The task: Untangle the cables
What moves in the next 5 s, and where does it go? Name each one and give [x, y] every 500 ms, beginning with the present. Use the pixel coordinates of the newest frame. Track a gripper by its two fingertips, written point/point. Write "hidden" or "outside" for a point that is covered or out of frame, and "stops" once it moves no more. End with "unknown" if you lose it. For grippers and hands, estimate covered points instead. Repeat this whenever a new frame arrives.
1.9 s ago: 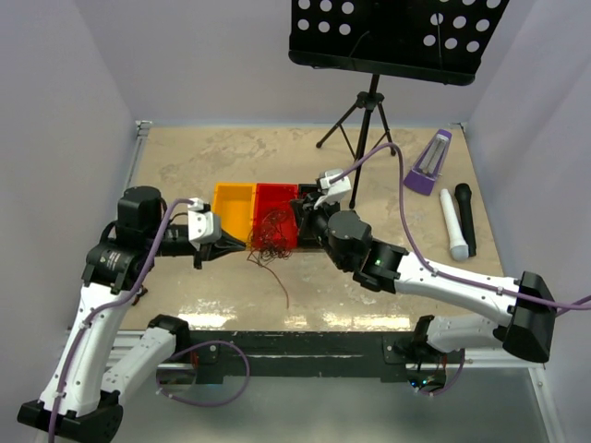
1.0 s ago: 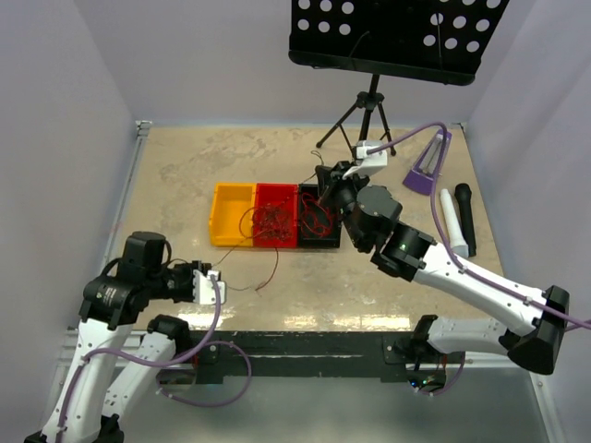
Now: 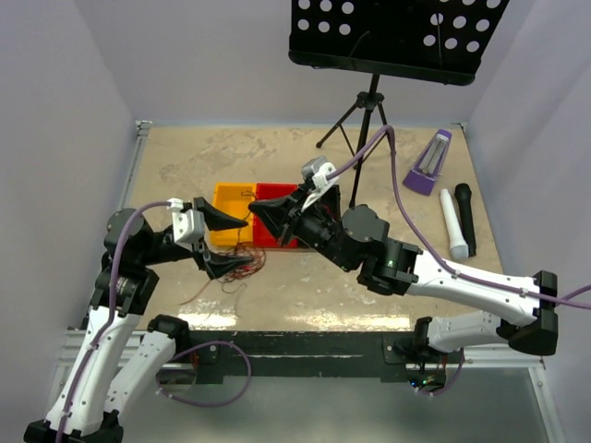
red cable: [238, 265] [215, 275] [244, 268] [226, 273] [246, 263] [241, 262] [241, 260] [242, 259] [242, 259] [244, 254] [238, 265]
black cable: [238, 259] [228, 268] [253, 266] [233, 264] [243, 252] [240, 251] [239, 246] [244, 242] [255, 240] [262, 242] [249, 263]
thin red cable: [243, 261] [218, 271] [243, 265] [228, 269] [245, 261] [240, 261] [239, 259] [241, 258] [242, 257] [244, 252] [238, 263]
robot's left gripper: [248, 224]/[253, 256] [254, 223]/[256, 233] [255, 232]/[255, 232] [256, 235]/[256, 235] [256, 240]/[257, 244] [257, 241]/[257, 244] [257, 246]/[257, 251] [256, 251]/[257, 255] [258, 251]/[258, 255] [259, 247]/[259, 251] [256, 246]/[257, 250]
robot's right gripper: [251, 203]/[251, 203] [240, 204]/[240, 204] [230, 201]/[230, 201] [220, 204]/[220, 204] [228, 173]/[228, 173] [234, 157]/[234, 157] [238, 140]/[238, 140] [256, 113]/[256, 113] [328, 79]/[328, 79] [380, 70]/[380, 70] [396, 124]/[396, 124]

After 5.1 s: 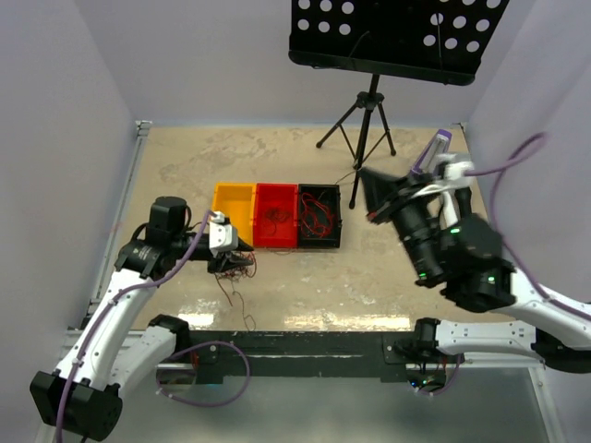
red cable: [236, 269] [253, 285] [252, 289] [252, 291] [251, 291] [252, 291] [259, 284] [264, 277] [265, 275] [268, 266] [300, 260]
black cable: [246, 269] [270, 283] [267, 285] [260, 289] [258, 289] [258, 289] [264, 285] [269, 281] [271, 281] [279, 274] [298, 265]
thin red cable: [236, 267] [250, 286] [250, 289] [250, 289] [250, 289] [251, 289] [259, 284] [263, 277] [263, 273] [266, 265] [294, 261]
robot's left gripper: [253, 249]/[253, 262] [246, 255]/[244, 282] [244, 265]/[241, 282] [245, 273]/[243, 283] [243, 274]/[242, 279] [243, 274]/[242, 279] [244, 270]/[243, 278] [253, 250]/[249, 282] [253, 261]/[248, 286] [250, 269]/[250, 271] [250, 259]/[250, 261]
robot's right gripper: [358, 168]/[358, 168] [336, 221]/[336, 221] [311, 231]/[330, 229] [258, 270]/[273, 263] [256, 280]/[266, 276] [262, 281]/[273, 278] [269, 268]/[269, 268] [266, 264]/[266, 264] [268, 248]/[268, 248] [282, 238]/[282, 238] [356, 234]/[356, 234]

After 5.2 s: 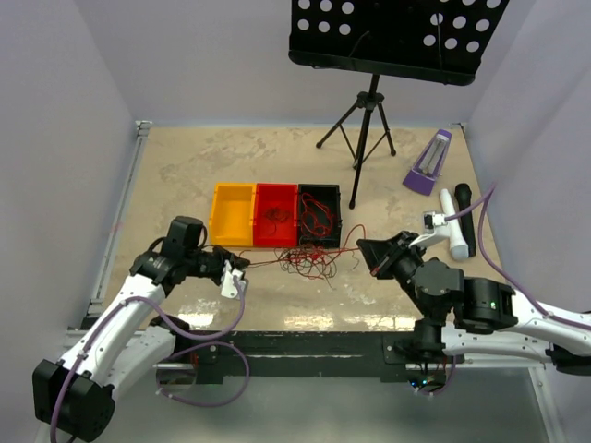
red cable: [312, 258] [352, 248] [375, 241] [326, 243] [304, 247] [292, 251] [286, 250] [345, 233] [334, 239] [298, 251] [285, 253]
black cable: [306, 261] [346, 257] [371, 254] [323, 262] [305, 264] [298, 261] [293, 259] [342, 247] [330, 255] [302, 264] [293, 262]
thin red cable: [305, 259] [347, 254] [373, 250] [324, 254] [303, 256] [293, 257] [288, 256] [345, 243] [333, 249] [299, 257] [288, 257]
robot's left gripper: [246, 263]/[246, 264] [221, 270]/[221, 270] [243, 222]/[242, 260] [280, 235]/[273, 275] [295, 264]/[287, 287] [291, 274]/[285, 286] [287, 279]/[287, 279] [275, 289]/[275, 289] [290, 266]/[278, 290] [291, 274]/[285, 284] [292, 278]/[290, 281]
robot's right gripper: [362, 238]/[362, 238] [395, 215]/[395, 215] [385, 209]/[385, 209] [318, 212]/[318, 212] [301, 212]/[301, 212] [289, 215]/[289, 215] [286, 216]/[286, 216] [363, 193]/[363, 193] [333, 207]/[333, 207] [295, 218]/[295, 218] [285, 220]/[285, 220]

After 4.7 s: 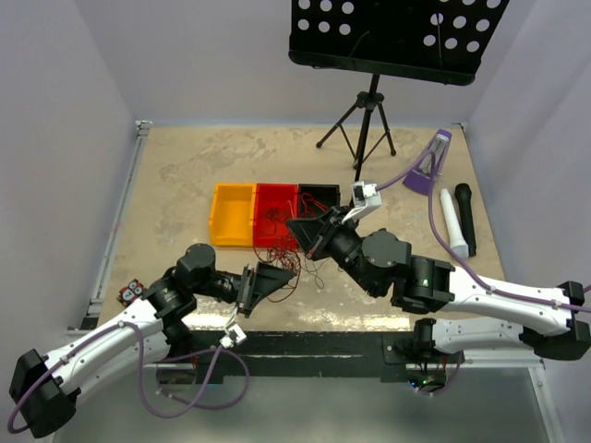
red cable: [284, 255] [286, 252] [291, 249] [319, 244] [356, 245] [426, 229] [414, 214] [370, 199] [337, 189] [321, 183] [316, 195]
black cable: [294, 263] [293, 260] [295, 261] [302, 266] [288, 282] [281, 283] [285, 283] [282, 284] stops
thin red cable: [288, 258] [288, 256] [291, 256] [307, 259] [306, 271] [275, 267] stops
robot's left gripper: [292, 276]/[288, 282] [292, 275]/[290, 278] [288, 267]/[288, 268] [276, 285]/[276, 285] [252, 306]/[252, 306] [242, 308]/[242, 308] [264, 283]/[243, 306] [276, 249]/[264, 286] [258, 208]/[265, 248] [251, 192]/[266, 231] [251, 190]/[268, 228]
robot's right gripper: [288, 220]/[288, 220] [283, 221]/[283, 221] [292, 222]/[292, 222] [362, 209]/[362, 209] [426, 193]/[426, 193] [474, 174]/[474, 174] [466, 155]/[466, 155] [387, 143]/[387, 143] [341, 127]/[341, 127] [330, 125]/[330, 125] [319, 138]/[319, 138]

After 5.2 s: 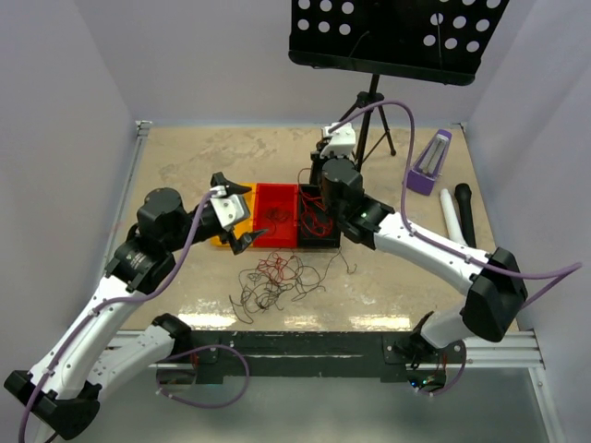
red cable: [314, 200] [315, 208] [316, 213] [317, 212] [318, 208] [318, 206] [317, 207] [316, 209] [316, 212] stops
robot's right gripper: [319, 152]/[319, 152] [321, 166]/[321, 166] [298, 194]/[298, 194] [308, 205]/[308, 205] [315, 178]/[315, 178] [325, 200]/[325, 200] [327, 193]/[327, 193] [320, 213]/[320, 213] [309, 211]/[309, 211] [316, 209]/[316, 209] [307, 209]/[320, 208]

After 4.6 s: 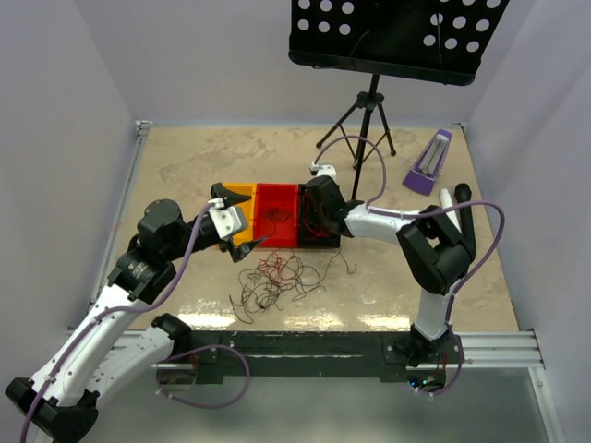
thin red cable: [278, 268] [278, 268] [278, 268] [278, 268] [278, 268] [278, 268] [278, 267] [279, 262] [274, 264] [268, 265] [266, 266]
robot's left gripper: [251, 198]/[267, 236] [251, 199]/[268, 235] [254, 209]/[267, 246] [258, 243]/[264, 279] [260, 239]/[265, 275] [260, 237]/[265, 274] [260, 237]/[266, 274] [262, 237]/[267, 274] [272, 234]/[275, 274] [280, 234]/[278, 274] [281, 252]/[276, 281]
robot's right gripper: [314, 211]/[314, 211] [306, 200]/[321, 199] [310, 200]/[321, 198] [290, 261]/[299, 257] [288, 263]/[295, 260] [292, 259]/[299, 256] [295, 259]/[295, 259] [289, 235]/[289, 235] [287, 227]/[287, 227] [265, 246]/[265, 246] [257, 233]/[257, 233]

